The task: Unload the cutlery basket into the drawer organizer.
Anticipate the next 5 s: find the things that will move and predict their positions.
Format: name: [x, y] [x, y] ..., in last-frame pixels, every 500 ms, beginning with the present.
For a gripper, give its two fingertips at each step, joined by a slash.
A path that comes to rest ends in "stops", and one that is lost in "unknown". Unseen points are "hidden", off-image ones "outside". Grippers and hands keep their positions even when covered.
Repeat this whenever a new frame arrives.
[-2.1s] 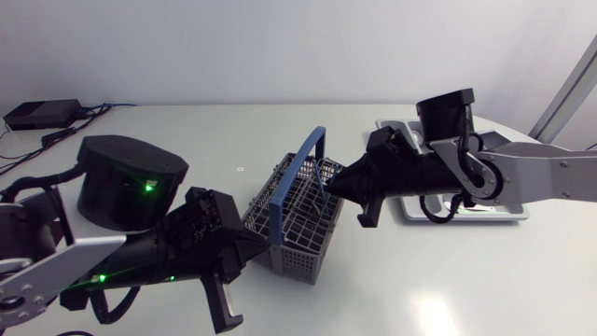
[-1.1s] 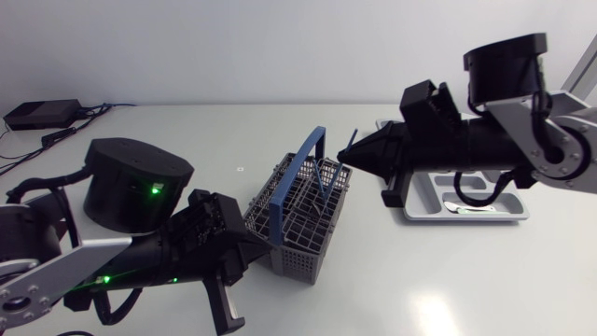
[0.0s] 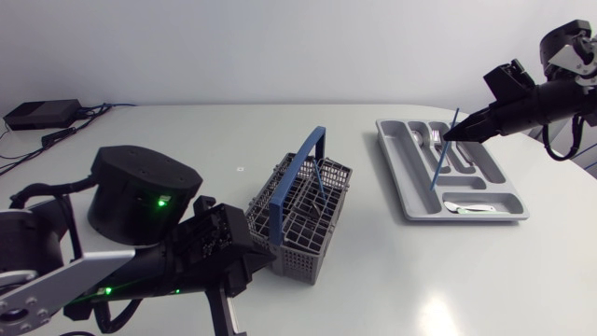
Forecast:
blue chopstick: [445, 149] [426, 165] [412, 176] [404, 181] [404, 181] hidden hidden hidden hidden [404, 181] [404, 181]
robot's right gripper: [443, 140]/[443, 140] [412, 159]/[412, 159] [405, 157]/[407, 157] [409, 120]/[428, 115] [372, 171]/[383, 152] [337, 221]/[338, 212] [306, 244]/[306, 244] [328, 210]/[328, 210] [342, 194]/[343, 192] [332, 194]/[335, 186] [327, 195]/[332, 184]

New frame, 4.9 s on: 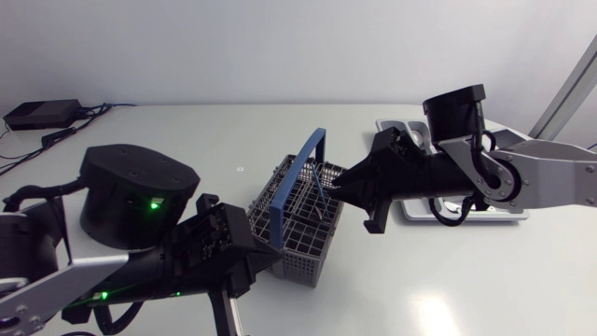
blue chopstick: [321, 189] [321, 189] [321, 189] [320, 190] [319, 190] [321, 185] [336, 164] [373, 123] [417, 128] [425, 164] [419, 175]
robot's right gripper: [327, 195]/[332, 185] [327, 194]/[332, 184] [326, 193]/[331, 183] [316, 196]/[320, 187] [316, 188]/[316, 187] [315, 184]/[315, 183] [324, 171]/[324, 171] [358, 115]/[358, 115] [421, 117]/[422, 117] [429, 150]/[429, 150] [417, 160]/[418, 160]

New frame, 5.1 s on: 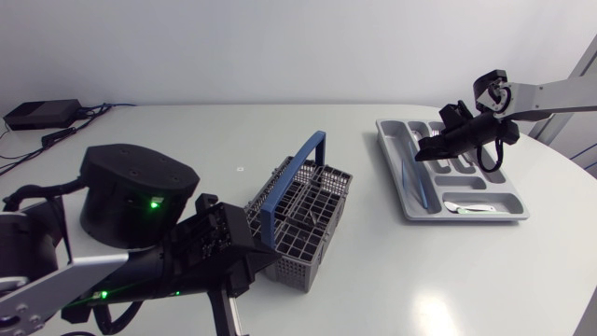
gray cutlery basket with blue handle: [296, 216] [296, 216] [296, 216] [296, 216] [296, 216] [296, 216] [291, 209] [282, 197] stops
small metal spoon: [312, 218] [312, 218] [312, 218] [312, 218] [312, 218] [312, 218] [300, 212] [276, 199] hidden hidden hidden
robot's left gripper: [278, 266]/[279, 269] [282, 265]/[283, 268] [291, 259]/[292, 261] [295, 258]/[295, 261] [301, 234]/[300, 258] [300, 245]/[297, 275] [276, 236]/[276, 240] [247, 211]/[248, 213] [276, 194]/[277, 196] [282, 216]/[283, 218] [268, 205]/[276, 211]
robot's right gripper: [415, 160]/[419, 161] [407, 151]/[425, 146] [375, 189]/[396, 173] [361, 207]/[382, 188] [378, 218]/[398, 199] [377, 231]/[396, 211] [376, 235]/[394, 214] [373, 236]/[391, 215] [374, 242]/[392, 221] [380, 242]/[398, 222] [384, 241]/[401, 222]

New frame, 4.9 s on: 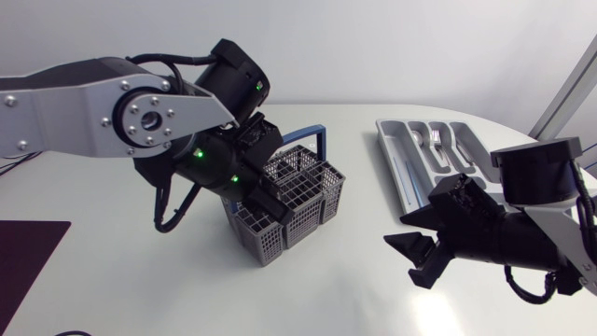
gray cutlery basket with blue handle: [282, 197] [282, 197] [282, 196] [279, 194] [277, 192] [277, 191] [277, 190] [263, 180] stops
small metal spoon: hidden hidden [277, 200] [270, 197] hidden hidden hidden hidden [251, 160] [286, 191] [321, 223]
robot's left gripper: [268, 207]/[274, 212] [263, 194]/[278, 203] [270, 193]/[287, 202] [264, 190]/[281, 199] [260, 196]/[277, 206] [262, 195]/[272, 202] [271, 193]/[274, 195] [268, 182]/[269, 183] [258, 159]/[259, 159] [289, 168]/[290, 170] [322, 228]/[323, 230]
robot's right gripper: [383, 241]/[401, 222] [385, 241]/[402, 221] [385, 240]/[403, 221] [386, 240]/[403, 220] [387, 238]/[404, 219] [387, 238]/[404, 219] [387, 240]/[405, 221] [387, 240]/[404, 221] [387, 241]/[404, 221] [385, 237]/[398, 210] [375, 255]/[382, 219]

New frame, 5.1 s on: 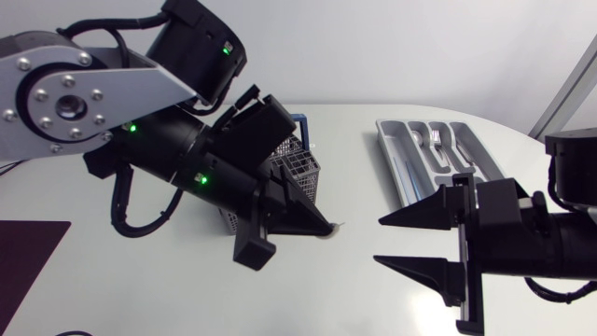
small metal spoon: [328, 230] [342, 257] [344, 265] [343, 269] [348, 266] [362, 253] [387, 234] [447, 195] [470, 198] [476, 196] [465, 206]
robot's left gripper: [327, 241]/[328, 243] [339, 271]/[339, 273] [341, 280]/[341, 282] [337, 285]/[338, 287] [337, 285]/[338, 287] [338, 275]/[339, 286] [302, 165]/[326, 197] [262, 170]/[290, 199] [249, 176]/[277, 204] stops
robot's right gripper: [371, 261]/[378, 223] [353, 288]/[356, 247] [348, 292]/[349, 252] [346, 296]/[347, 259] [345, 284]/[346, 269] [343, 283]/[343, 281] [388, 239]/[388, 239] [446, 199]/[446, 199] [472, 200]/[472, 200] [477, 197]/[477, 197] [473, 208]/[476, 198]

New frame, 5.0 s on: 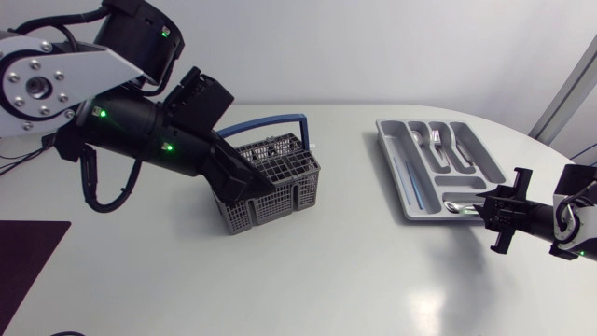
gray cutlery basket with blue handle: [261, 176] [261, 176] [261, 176] [261, 176] [260, 175] [272, 178] [298, 181] [295, 180] [292, 178] stops
robot's left gripper: [247, 173]/[276, 202] [220, 173]/[250, 199] [172, 181]/[205, 200] [173, 177]/[206, 193] [183, 179]/[214, 193] [191, 176]/[221, 191] [219, 173]/[248, 191] [211, 168]/[241, 185] [213, 166]/[243, 184] [216, 167]/[246, 185] [201, 162]/[233, 181]
robot's right gripper: [473, 208]/[476, 198] [463, 203]/[476, 173] [392, 182]/[409, 152] [344, 166]/[364, 149] [314, 168]/[334, 156] [320, 181]/[340, 169] [351, 193]/[371, 180] [343, 197]/[362, 182] [345, 191]/[365, 178] [346, 192]/[368, 176] [366, 187]/[392, 170]

